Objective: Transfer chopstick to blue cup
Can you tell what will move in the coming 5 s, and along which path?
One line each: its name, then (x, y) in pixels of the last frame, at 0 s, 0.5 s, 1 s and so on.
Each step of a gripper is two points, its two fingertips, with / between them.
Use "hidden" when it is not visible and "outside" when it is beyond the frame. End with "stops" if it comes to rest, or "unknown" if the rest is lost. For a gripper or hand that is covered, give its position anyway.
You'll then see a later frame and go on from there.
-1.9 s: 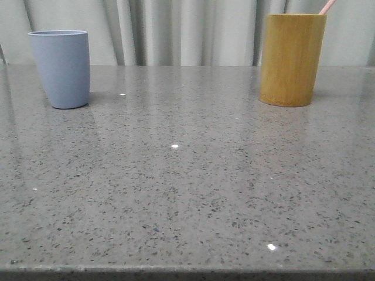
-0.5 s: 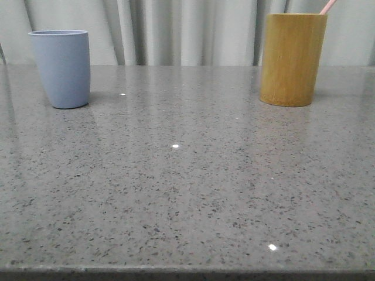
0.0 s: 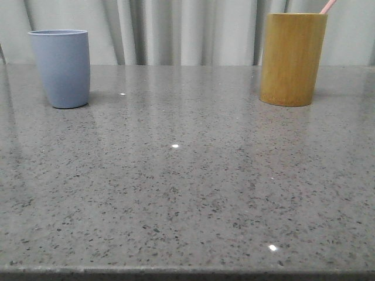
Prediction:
blue plastic cup: (62, 69) (62, 69) (62, 69) (62, 69) (62, 69) (65, 64) (88, 44) (148, 52) (183, 60) (182, 66) (180, 71)
left gripper: outside outside outside outside (4, 20)/(52, 14) (24, 54)/(56, 42) (58, 39)/(64, 35) (121, 43)/(128, 41) (159, 48)/(166, 47) (157, 53)/(164, 52) (156, 54)/(166, 53)

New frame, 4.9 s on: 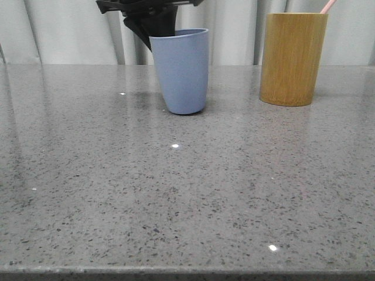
left gripper: (156, 56)/(163, 55) (153, 44)/(176, 44) (150, 32)/(189, 33) outside outside outside outside outside outside outside outside

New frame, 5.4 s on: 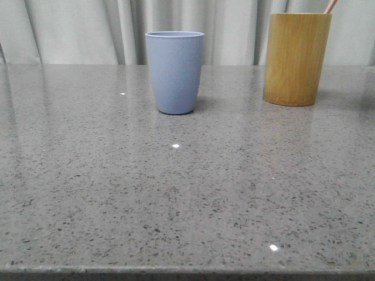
pink chopstick: (321, 22) (310, 8) (301, 0) hidden (189, 10) (194, 18) (199, 26) stops

